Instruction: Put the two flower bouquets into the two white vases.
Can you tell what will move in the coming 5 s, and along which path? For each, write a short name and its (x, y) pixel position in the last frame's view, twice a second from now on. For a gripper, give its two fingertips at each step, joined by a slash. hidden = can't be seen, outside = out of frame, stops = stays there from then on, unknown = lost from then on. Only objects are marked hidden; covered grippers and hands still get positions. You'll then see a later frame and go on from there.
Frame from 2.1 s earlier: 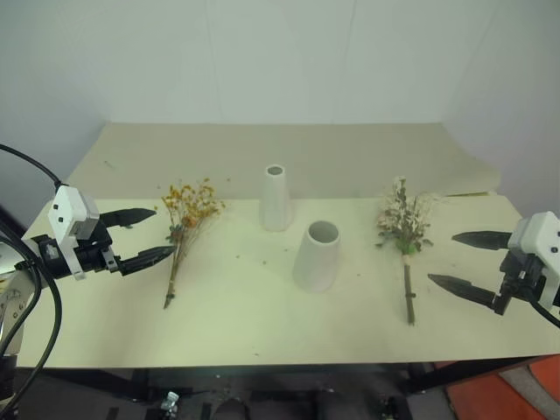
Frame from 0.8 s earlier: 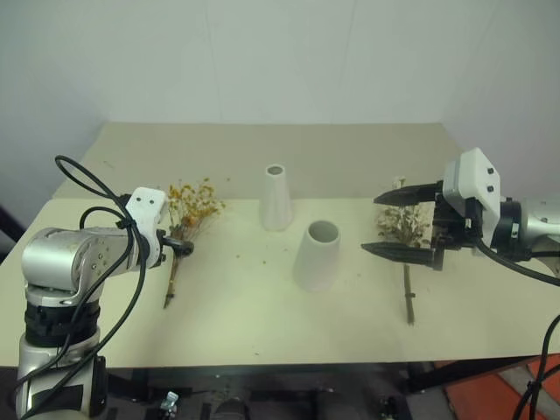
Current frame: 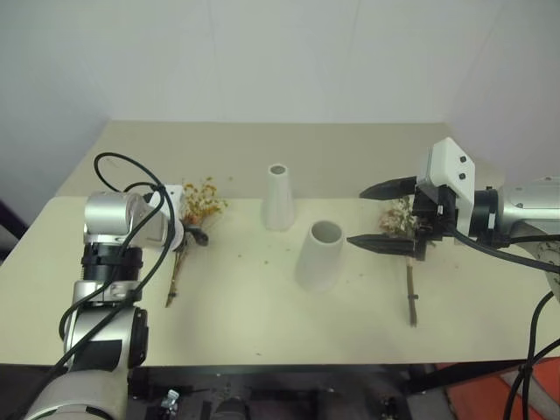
yellow flower bouquet: (188, 228) (188, 228) (182, 179) (172, 95) (169, 52) (199, 52) (230, 59) (260, 66) (251, 67) (271, 82) (286, 98)
left gripper: (180, 227)/(207, 242) (186, 240)/(194, 245) (175, 188)/(179, 192) (187, 117)/(191, 118) (203, 67)/(207, 66) (233, 72)/(237, 71) (254, 87)/(258, 87) (276, 103)/(279, 102) (270, 105)/(274, 104) (280, 119)/(284, 118) (284, 137)/(292, 138)
right gripper: (359, 195)/(347, 239) (362, 196)/(348, 239) (363, 196)/(348, 239) (377, 196)/(358, 236) (392, 197)/(368, 236) (398, 194)/(370, 232) (400, 189)/(369, 225) (402, 183)/(368, 218) (402, 186)/(369, 220) stops

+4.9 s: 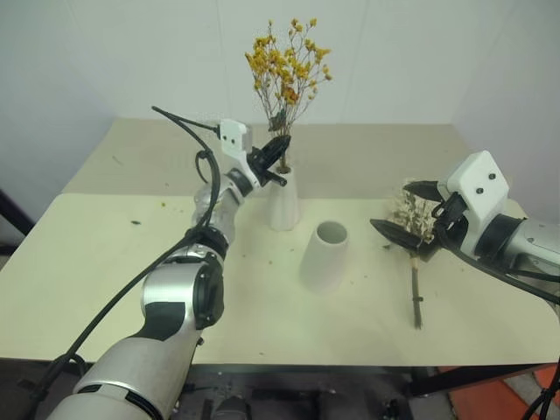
yellow flower bouquet: (286, 94) (287, 111) (294, 116) (286, 120) (277, 123) (272, 125) stops
pink and white flower bouquet: (406, 238) (406, 238) (406, 238) (406, 238) (406, 238) (406, 238) (406, 238) (402, 237) (437, 168) (482, 66) (442, 61)
left gripper: (286, 136)/(291, 136) (279, 142)/(298, 149) (278, 146)/(302, 165) (267, 156)/(283, 185) (256, 165)/(265, 206) (269, 172)/(269, 222) (282, 172)/(281, 223) (282, 181)/(280, 229) (272, 191)/(272, 235) (263, 198)/(266, 241) (257, 200)/(261, 243)
right gripper: (403, 187)/(369, 220) (403, 188)/(370, 220) (404, 192)/(371, 222) (419, 203)/(387, 228) (434, 215)/(403, 234) (437, 235)/(408, 250) (422, 240)/(396, 256) (411, 247)/(395, 256) (431, 197)/(425, 200) (451, 111)/(445, 114) (405, 106)/(399, 108)

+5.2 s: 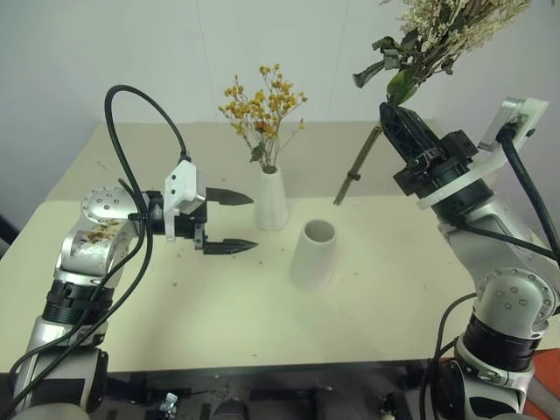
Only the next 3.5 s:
pink and white flower bouquet: (425, 60) (391, 85) (385, 104) (403, 118) (353, 155) (323, 178) (331, 178) (344, 175)
left gripper: (255, 201)/(259, 244) (253, 202)/(258, 244) (252, 201)/(258, 243) (252, 201)/(257, 244) (248, 201)/(255, 243) (217, 200)/(227, 241) (163, 198)/(178, 239) (147, 199)/(162, 240)
right gripper: (387, 103)/(381, 105) (349, 152)/(343, 153) (342, 174)/(331, 179) (344, 194)/(312, 211) (362, 199)/(332, 225) (419, 212)/(390, 246) (492, 231)/(462, 268) (488, 242)/(460, 276)

